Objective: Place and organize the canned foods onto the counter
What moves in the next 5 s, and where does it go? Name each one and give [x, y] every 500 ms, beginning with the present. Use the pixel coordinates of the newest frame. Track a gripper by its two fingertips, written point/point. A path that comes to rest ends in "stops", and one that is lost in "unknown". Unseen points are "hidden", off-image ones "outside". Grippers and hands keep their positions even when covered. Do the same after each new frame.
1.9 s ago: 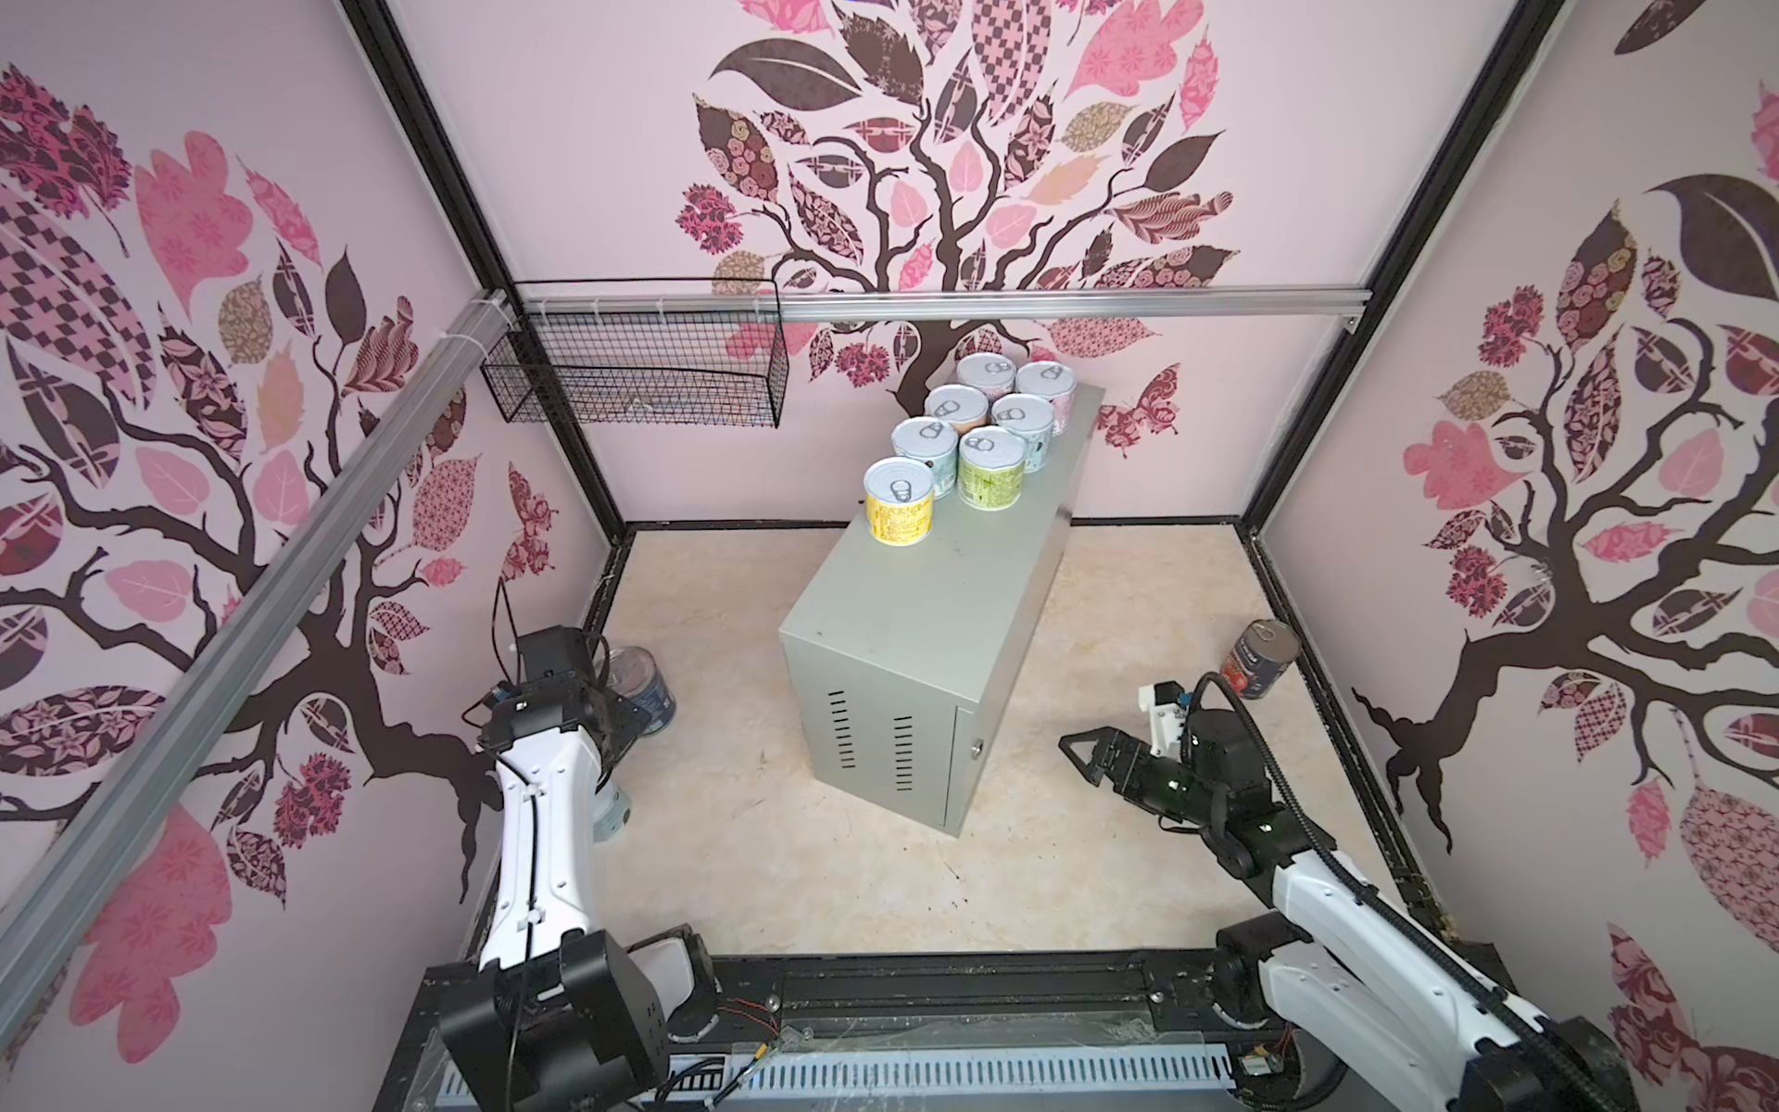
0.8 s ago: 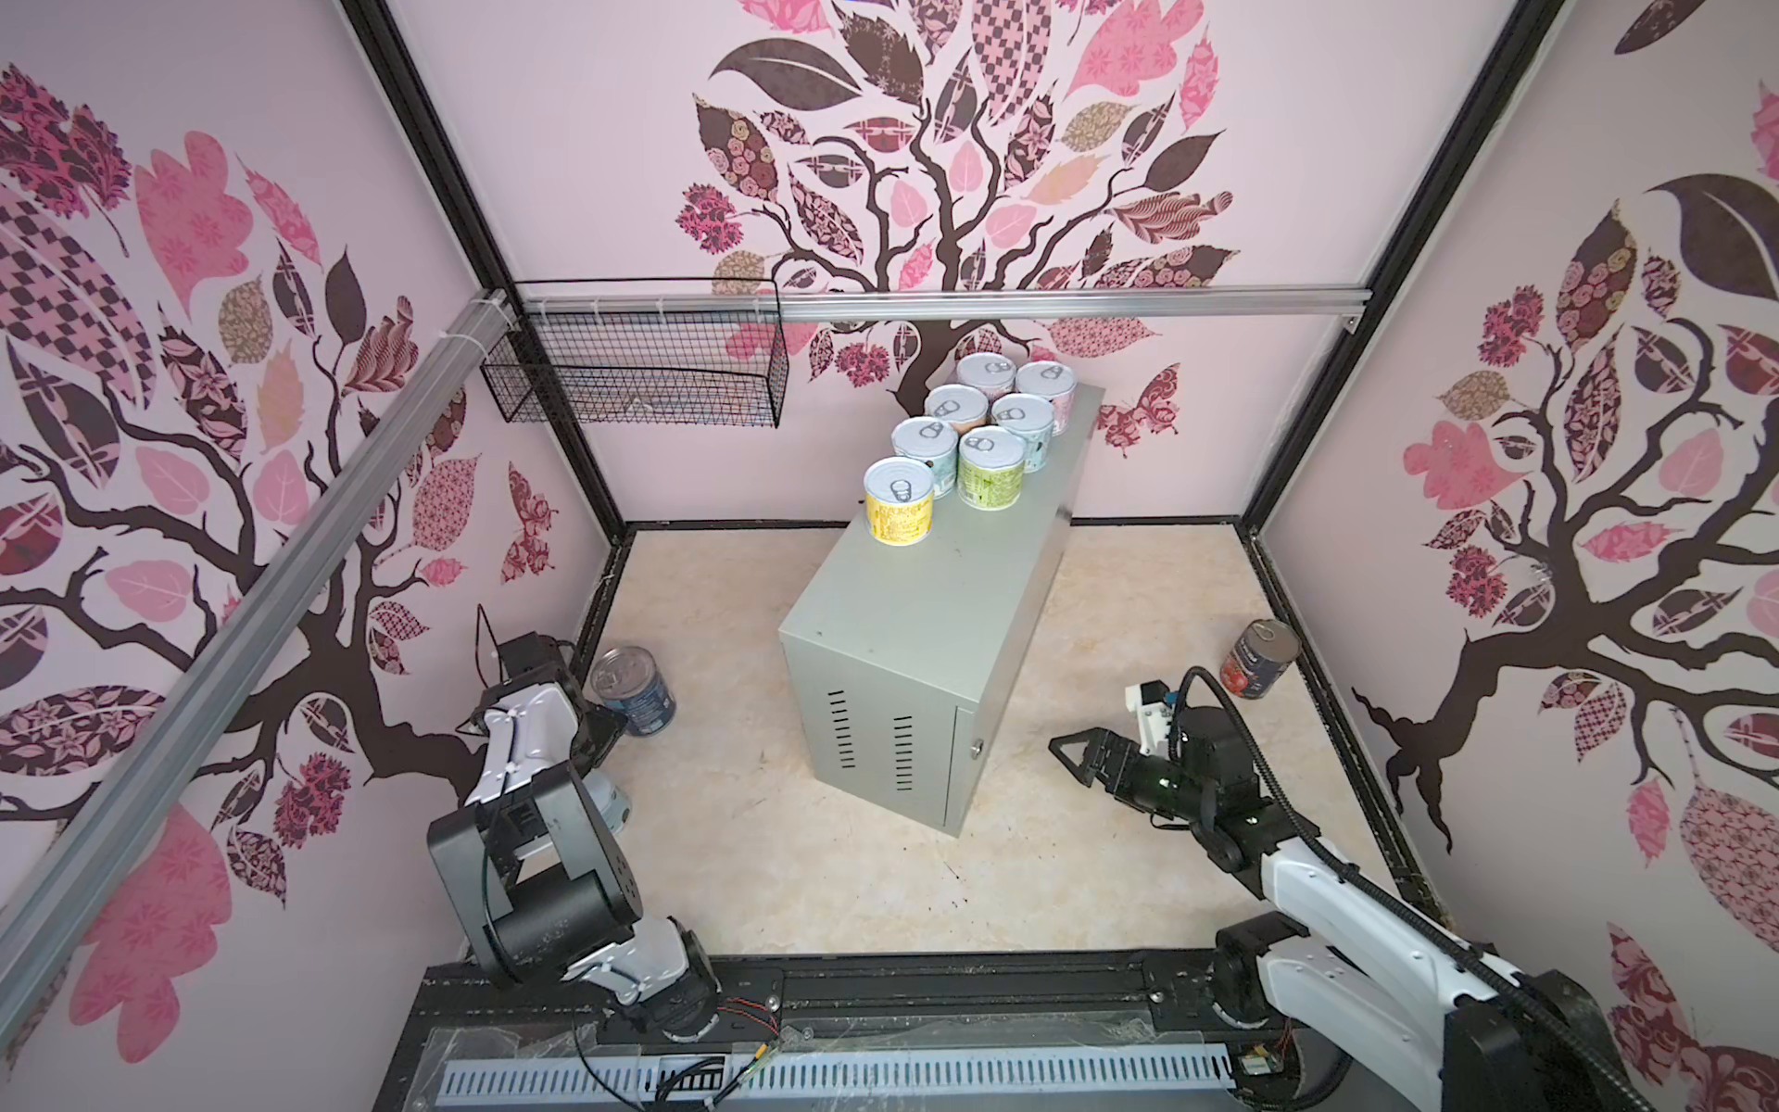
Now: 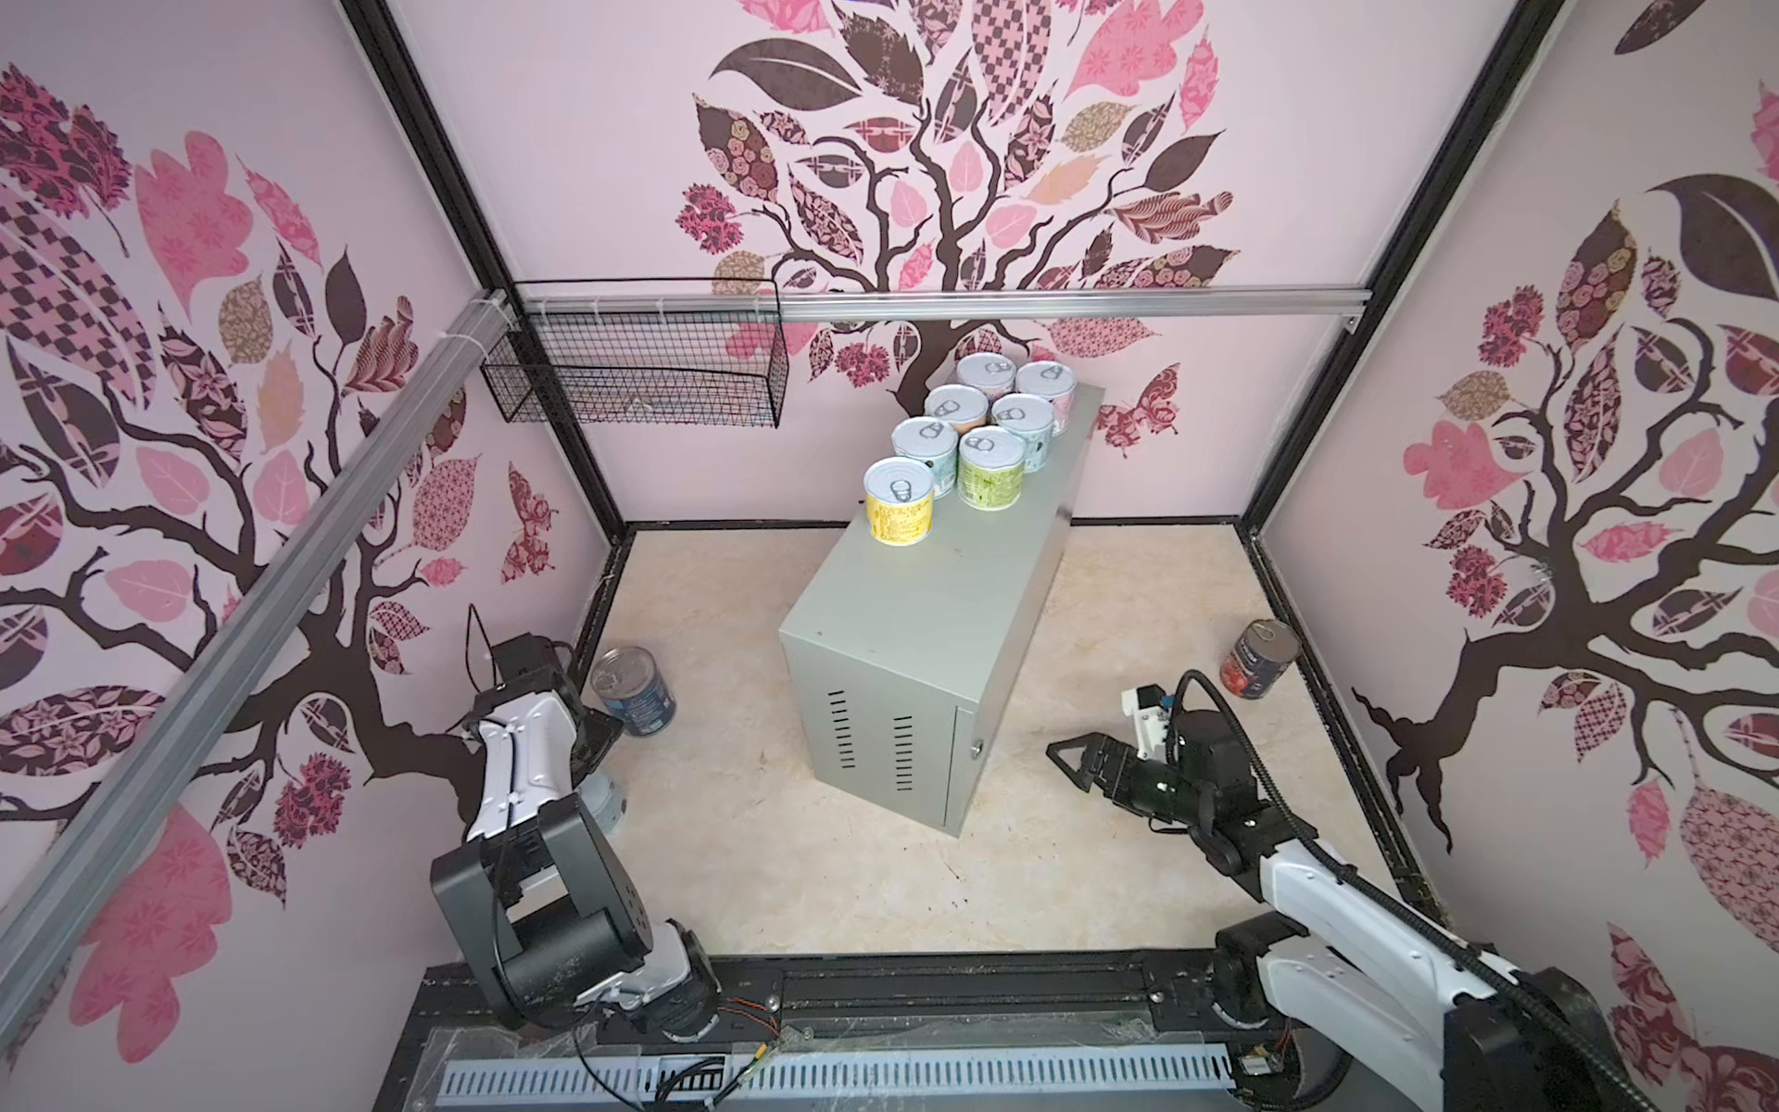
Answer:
short light teal can: [600, 806] [600, 806] [600, 806] [605, 797] [606, 780] [634, 753] [648, 703] [703, 641] [766, 624] [830, 619] [891, 612]
left gripper: [581, 756]/[623, 731] [583, 767]/[626, 740] [584, 777]/[630, 749] [588, 783]/[633, 757] [589, 768]/[634, 746] [623, 751]/[670, 728] [639, 706]/[678, 681] [707, 664]/[729, 621] [774, 658]/[792, 604] [841, 660]/[859, 597] [908, 660]/[924, 589]
right gripper: [1048, 748]/[1084, 790] [1046, 750]/[1084, 791] [1045, 751]/[1084, 792] [1045, 751]/[1084, 792] [1036, 764]/[1075, 806] [1020, 801]/[1062, 840] [1026, 790]/[1062, 828] stops

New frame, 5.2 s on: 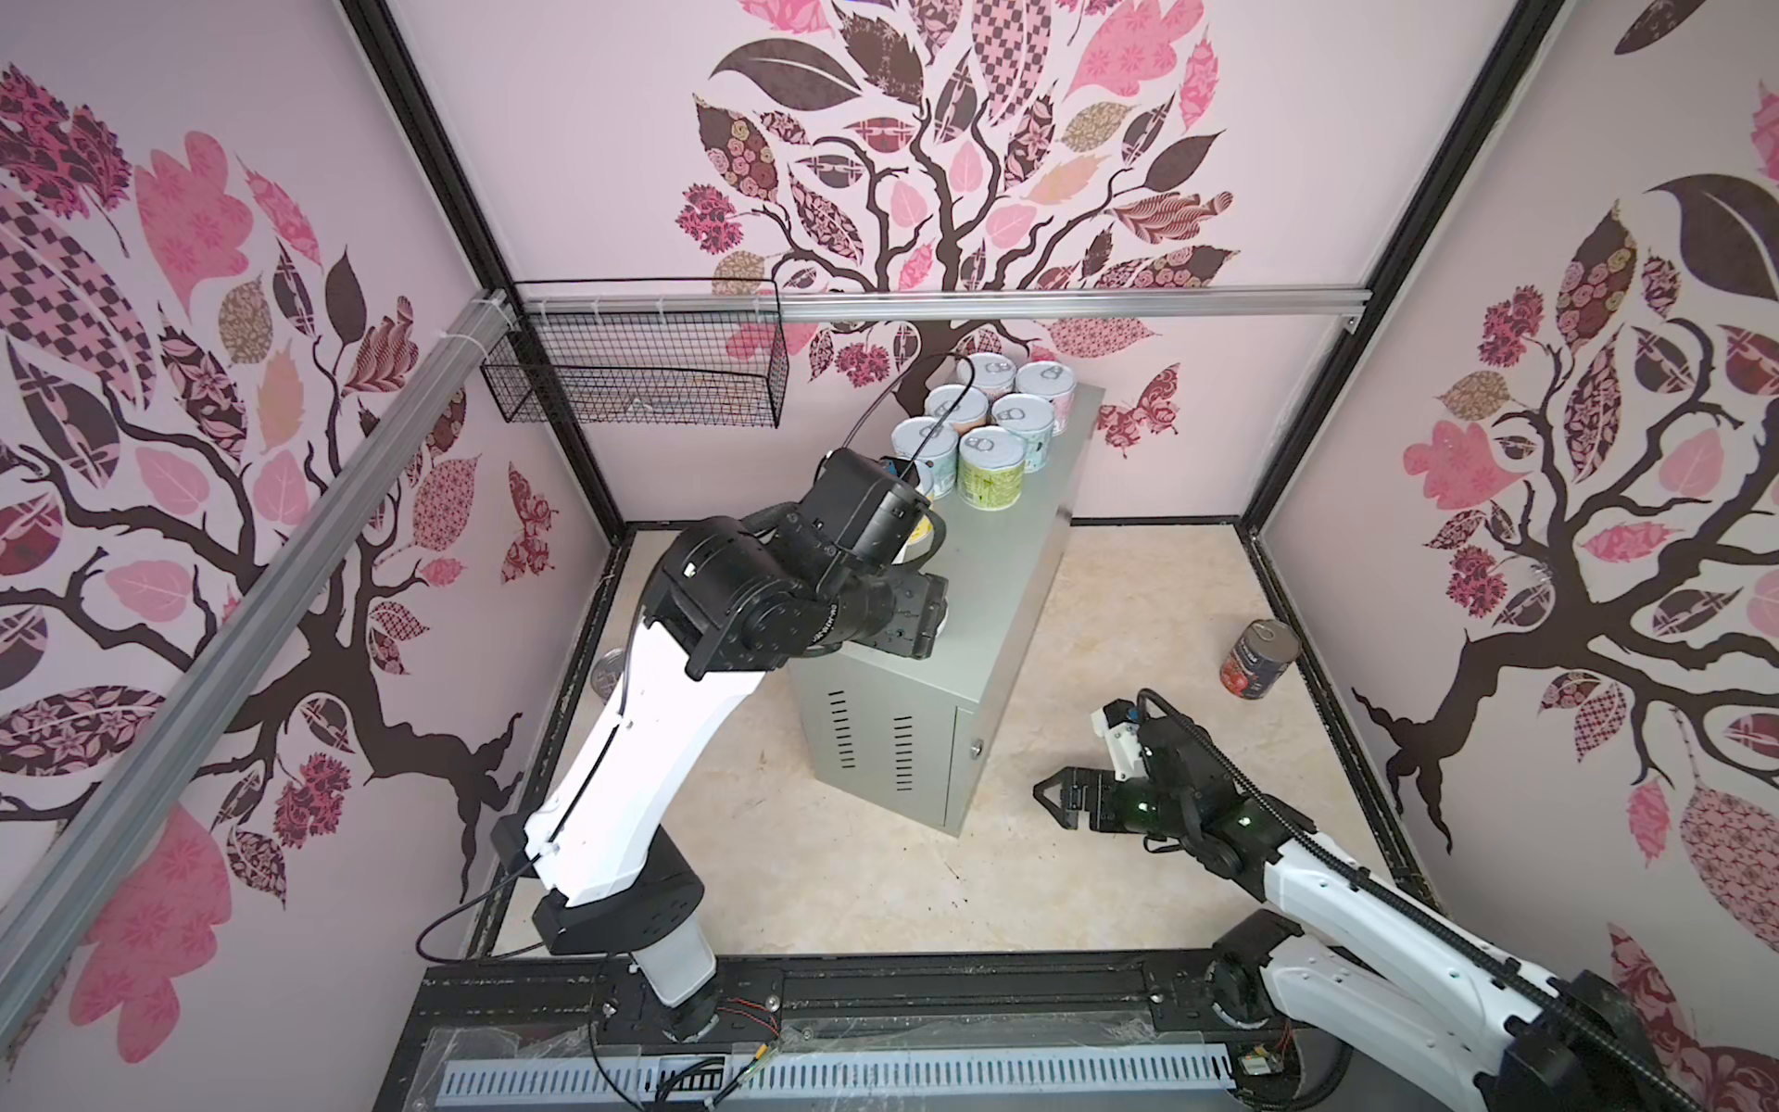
short light teal can: [906, 609] hidden [945, 594] [945, 589] [945, 589] [945, 589] [945, 589] [947, 586] [962, 560] [966, 528] [967, 514]
left gripper: [928, 656]/[945, 584] [963, 641]/[982, 570] [990, 634]/[1009, 564] [972, 629]/[990, 551] [834, 699]/[845, 621] [775, 758]/[778, 682] [747, 760]/[734, 695] [757, 768]/[755, 712] [765, 773]/[771, 715] stops
right gripper: [1034, 790]/[1067, 826] [1035, 786]/[1069, 826] [1046, 776]/[1083, 823] [1069, 716]/[1112, 781] [1039, 689]/[1092, 759] [999, 665]/[1052, 739] [951, 636]/[1001, 705] [919, 608]/[985, 655] [932, 576]/[996, 603] [936, 541]/[1000, 559] [935, 525]/[1001, 542]

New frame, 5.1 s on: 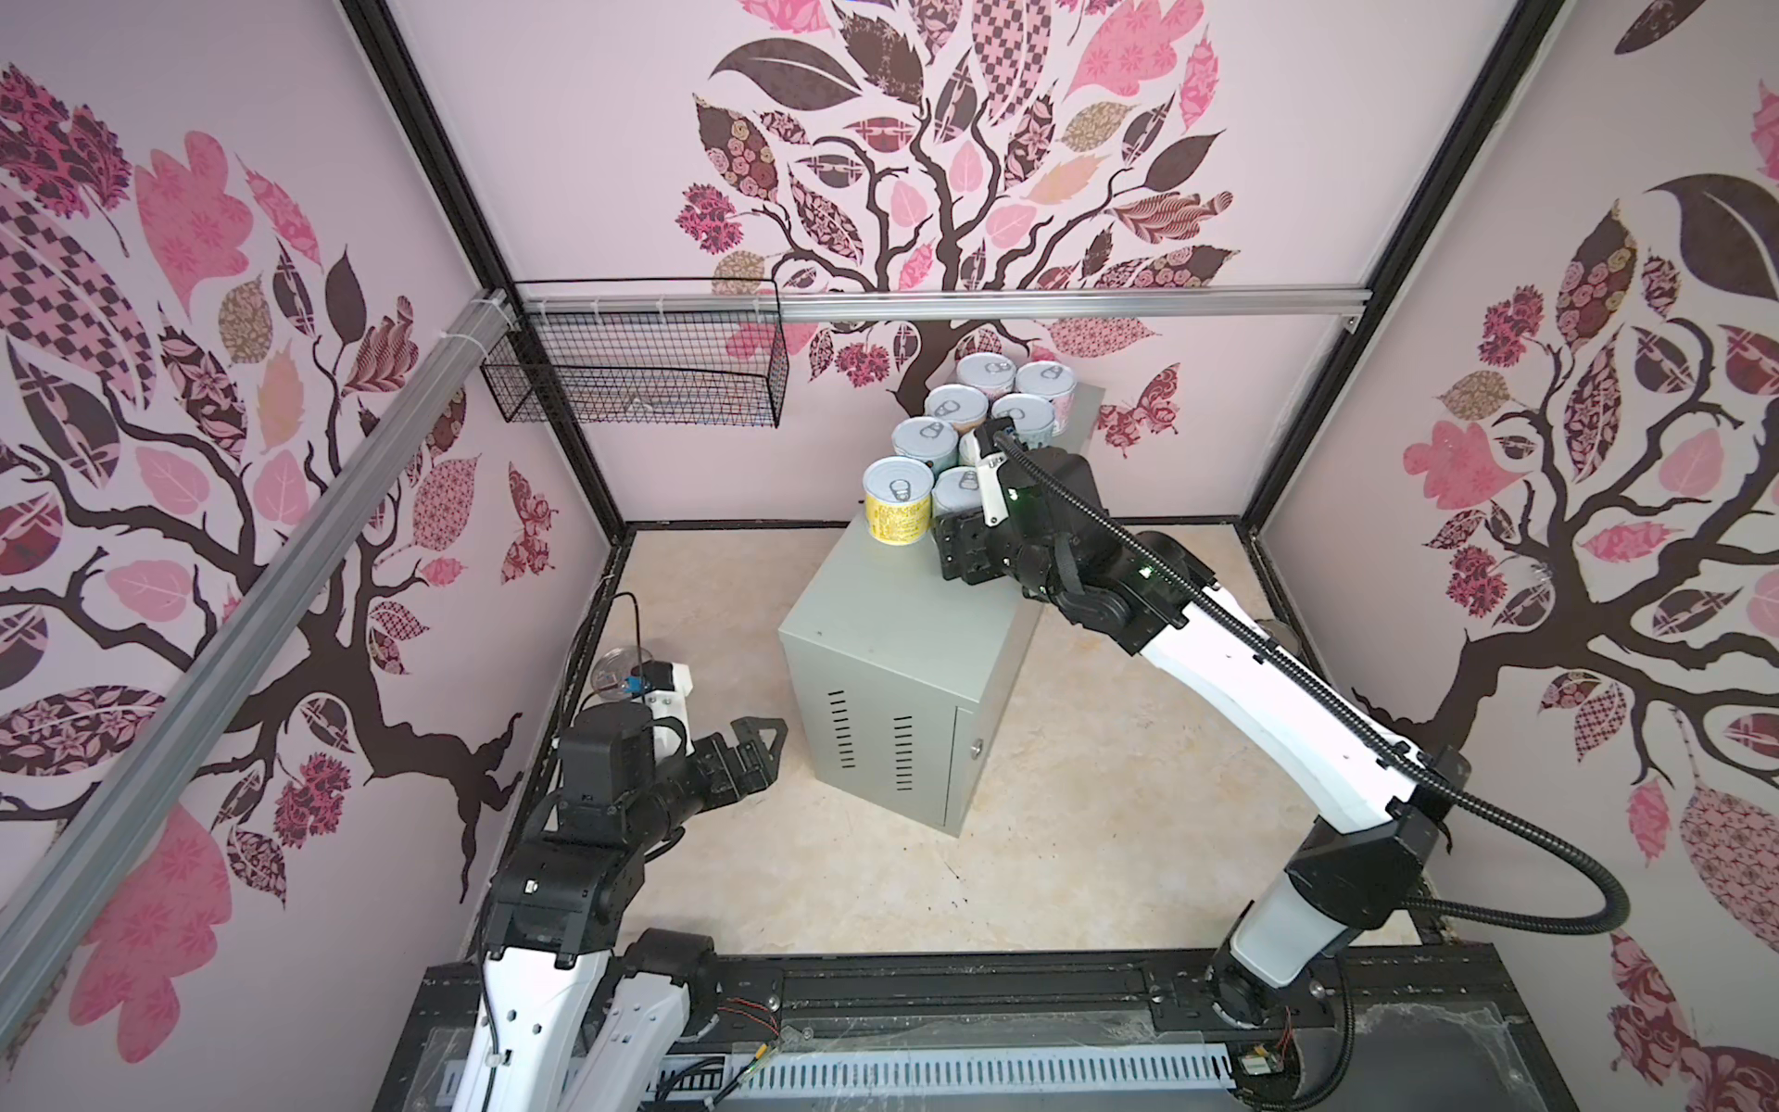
left gripper: [773, 778]/[784, 723] [773, 778]/[784, 723] [765, 769]/[767, 713] [751, 757]/[739, 702] [739, 744]/[711, 691] [724, 724]/[693, 674] [705, 699]/[674, 658] [688, 678]/[653, 646] [694, 676]/[649, 649] [692, 676]/[640, 654] [689, 678]/[632, 658]
right gripper: [934, 523]/[1001, 539] [931, 528]/[1001, 550] [952, 532]/[1016, 565] [1003, 573]/[1054, 625] [1062, 666]/[1098, 737] [1073, 756]/[1113, 823] [1043, 797]/[1084, 854] [1015, 801]/[1060, 856] [1007, 852]/[1063, 901] [1008, 844]/[1057, 894] [1006, 820]/[1046, 871]

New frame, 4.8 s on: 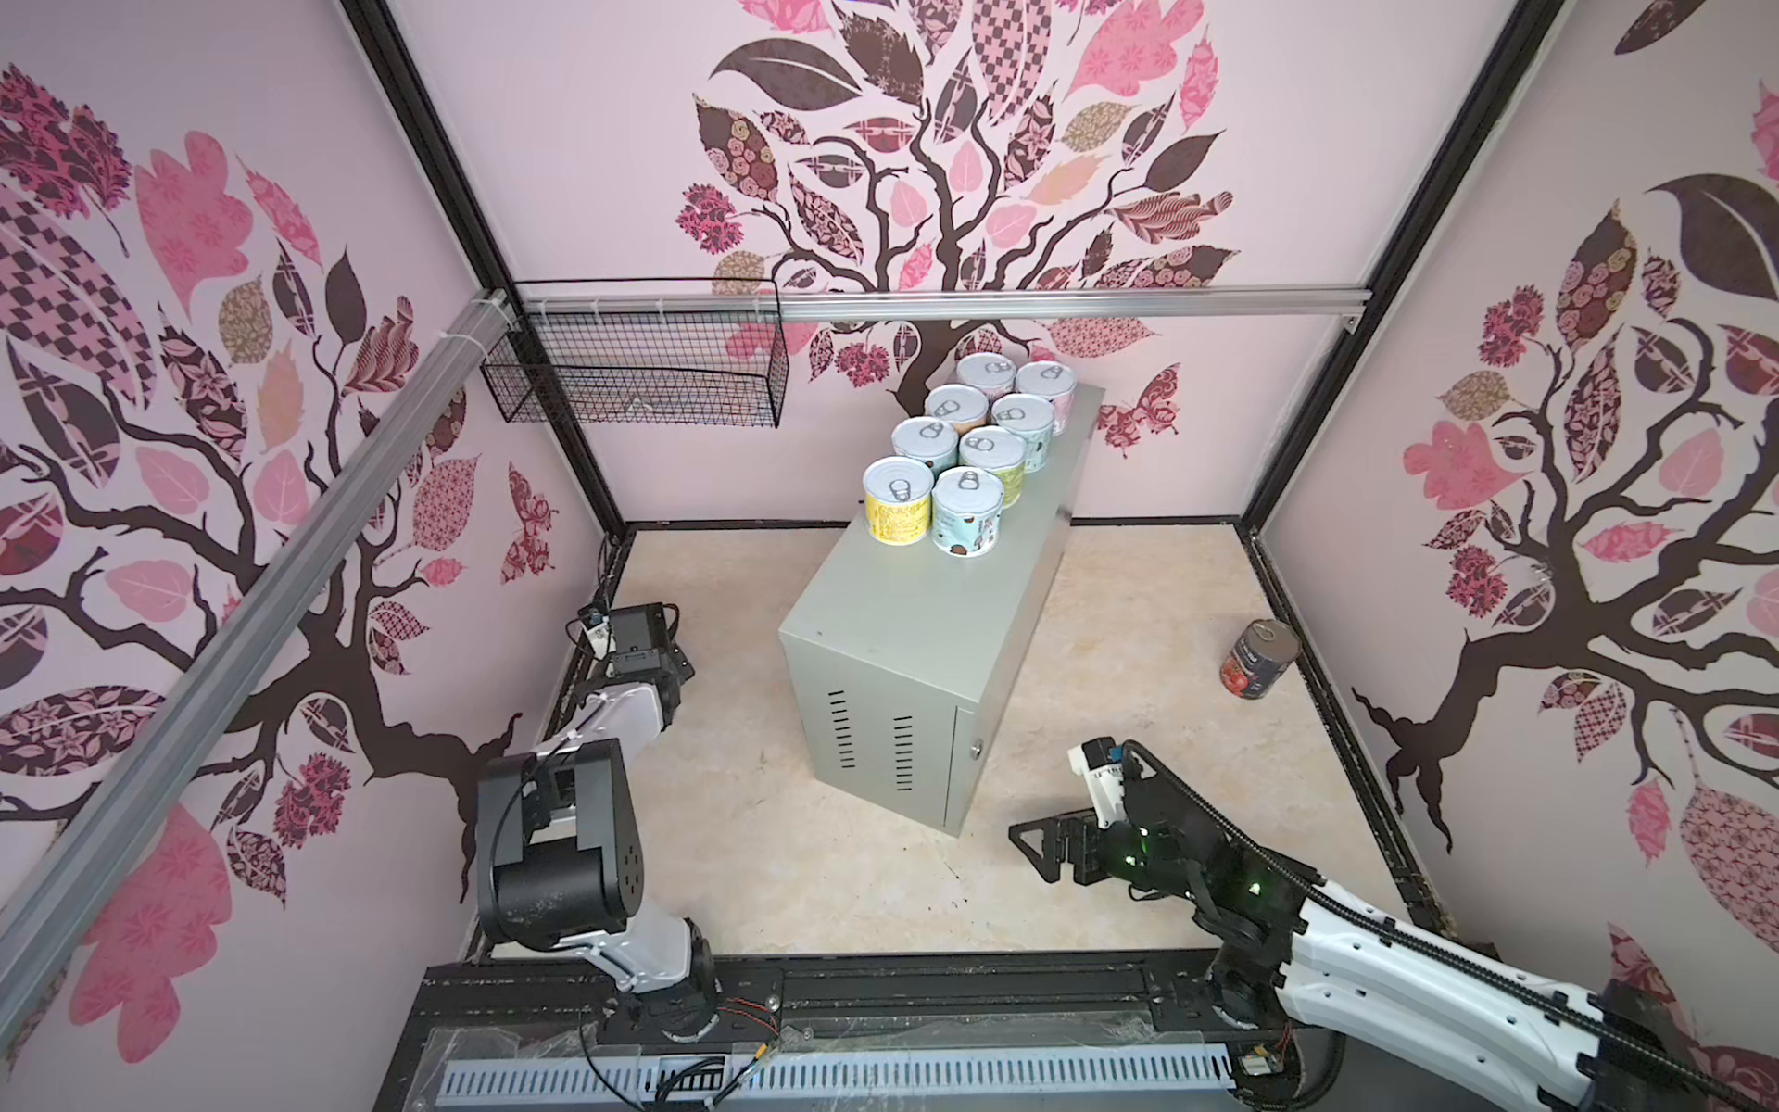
tall blue can: [634, 689] [634, 689] [637, 695] [650, 714] [650, 695] [653, 628] [711, 579] [770, 530] [811, 524] [849, 529] [865, 528]
left gripper: [689, 676]/[634, 656] [689, 681]/[628, 662] [689, 684]/[628, 664] [695, 701]/[634, 684] [689, 687]/[637, 662] [687, 634]/[650, 587] [740, 606]/[719, 546] [793, 578]/[787, 506] [833, 575]/[836, 502] [869, 577]/[880, 507] [887, 575]/[901, 505]
right gripper: [1009, 828]/[1051, 881] [1001, 806]/[1040, 856] [998, 798]/[1040, 851] [998, 792]/[1040, 848] [1006, 787]/[1048, 842] [1017, 770]/[1059, 828] [1015, 762]/[1054, 820] [1012, 755]/[1049, 811] stops

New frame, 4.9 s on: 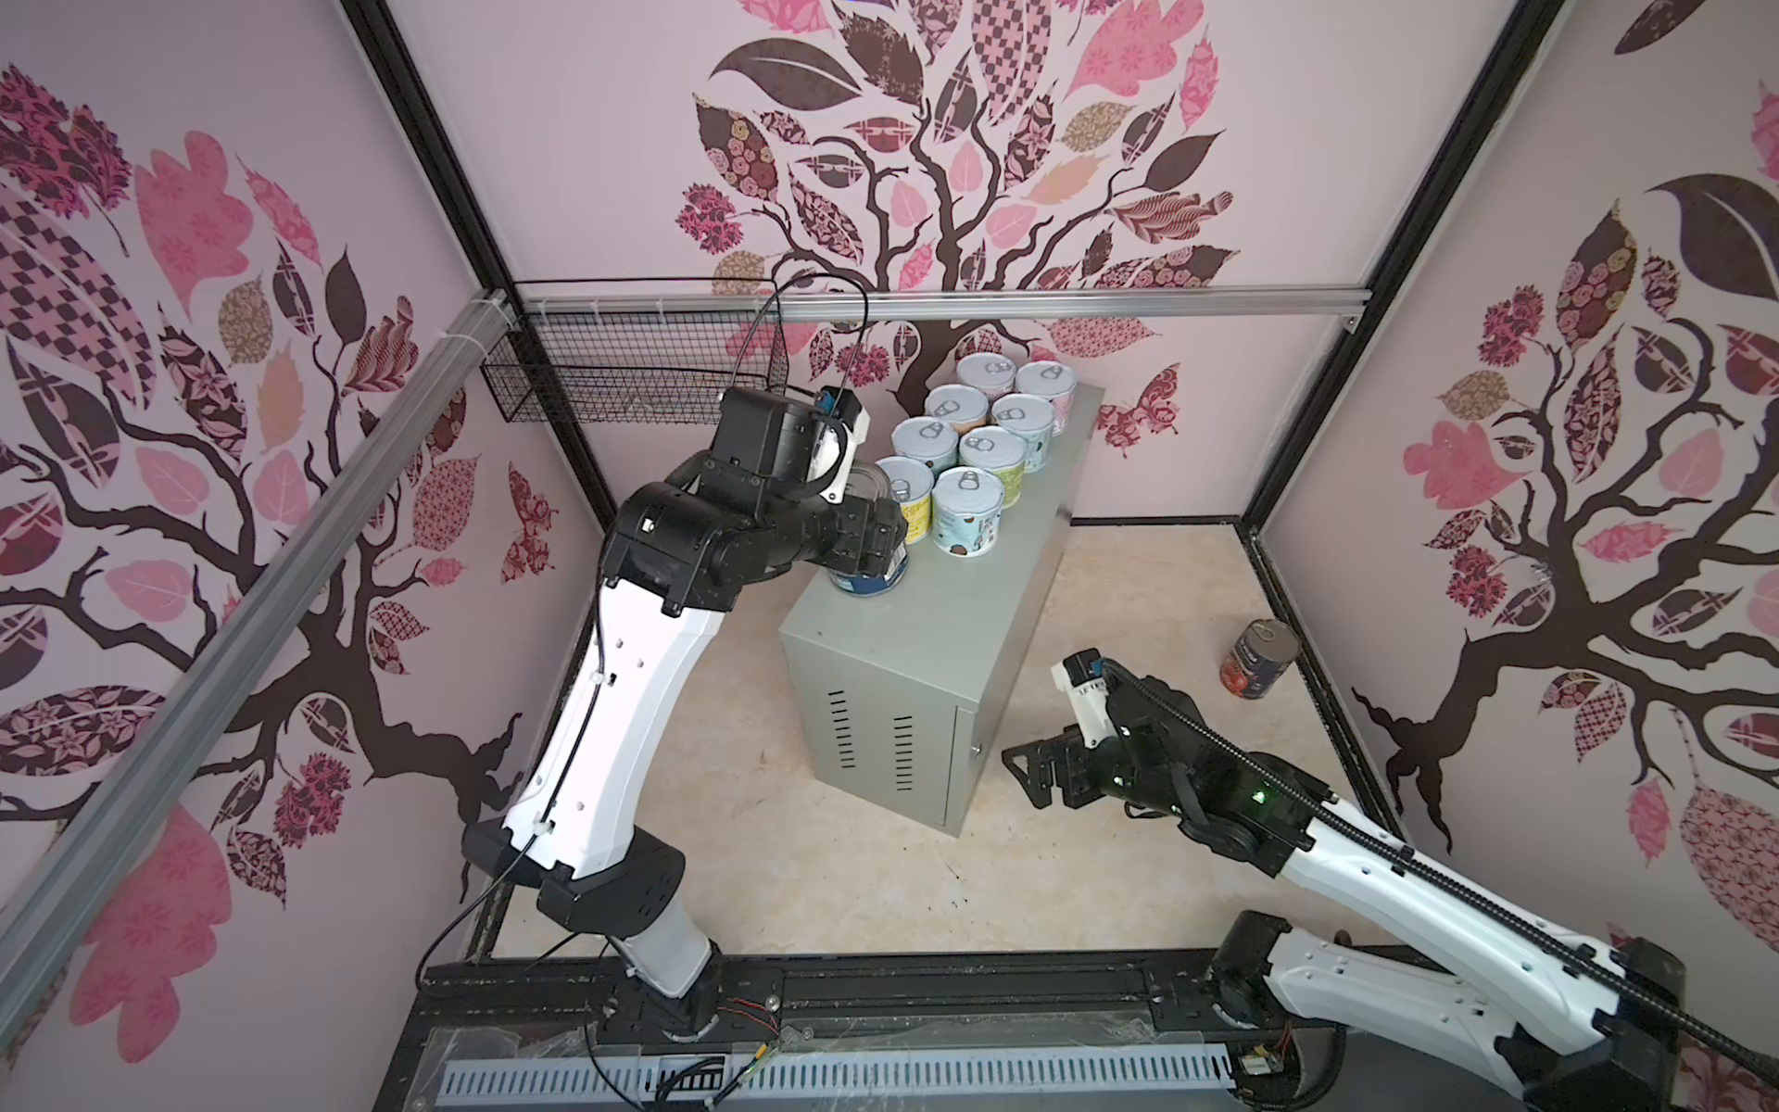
left gripper: [887, 575]/[901, 506] [890, 574]/[905, 504] [897, 580]/[916, 511] [898, 570]/[920, 500] [840, 589]/[862, 502] [803, 677]/[819, 597] [769, 767]/[777, 687] [769, 796]/[771, 721] [777, 784]/[774, 714] [786, 772]/[777, 706] [786, 769]/[778, 705]
right gripper: [1001, 751]/[1040, 806] [1001, 751]/[1040, 807] [1001, 753]/[1040, 811] [1003, 753]/[1042, 810] [1019, 744]/[1054, 802] [1061, 722]/[1076, 778] [1110, 696]/[1096, 745] [1130, 673]/[1116, 708] [1150, 658]/[1134, 690] [1170, 643]/[1152, 672] [1192, 627]/[1173, 656]

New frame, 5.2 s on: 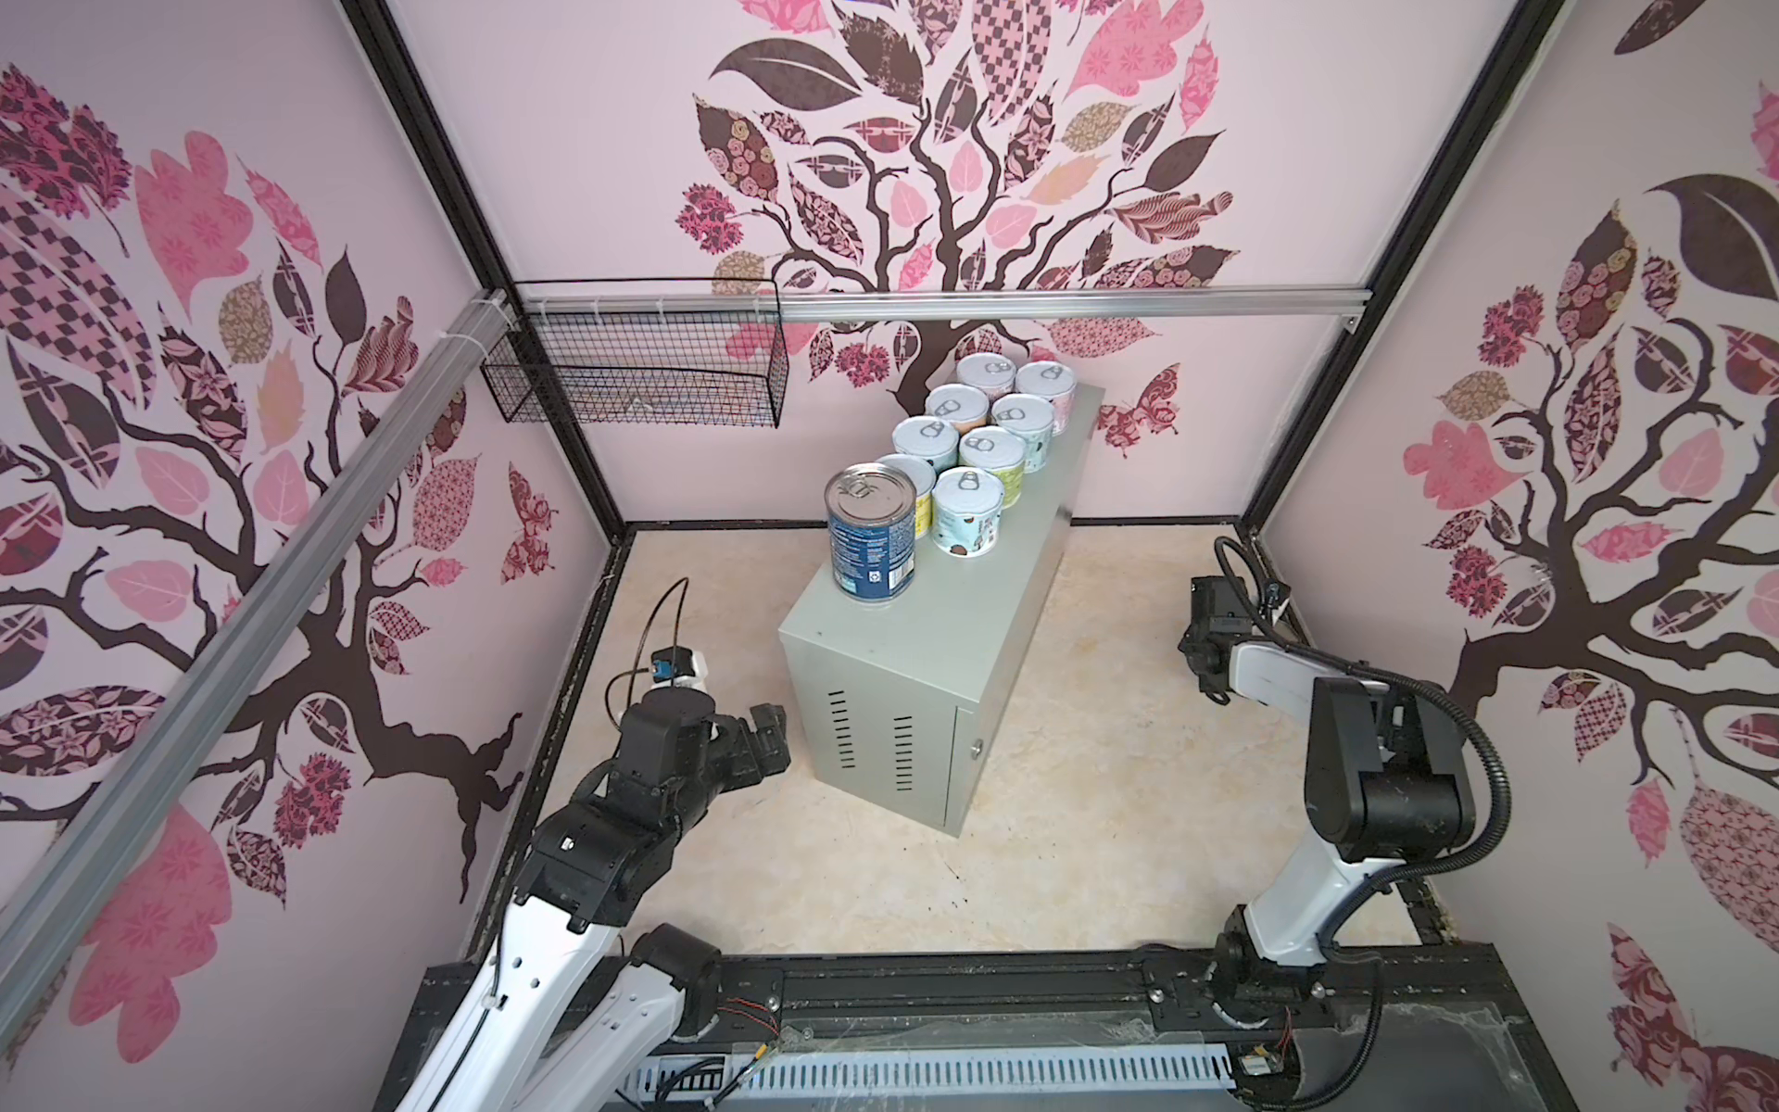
tall navy and red can: [1257, 659] [1257, 656] [1251, 651] [1243, 646] [1221, 640] [1190, 628] [1179, 628] [1159, 614] [1052, 602] [997, 575] [973, 575]
right gripper: [1201, 620]/[1181, 651] [1223, 609]/[1218, 659] [1218, 612]/[1229, 662] [1212, 613]/[1226, 659] [1196, 606]/[1204, 653] [1173, 592]/[1173, 642] [1170, 589]/[1165, 637] [1137, 581]/[1156, 637] [1018, 584]/[1064, 647] [961, 564]/[1012, 619] [937, 564]/[992, 614]

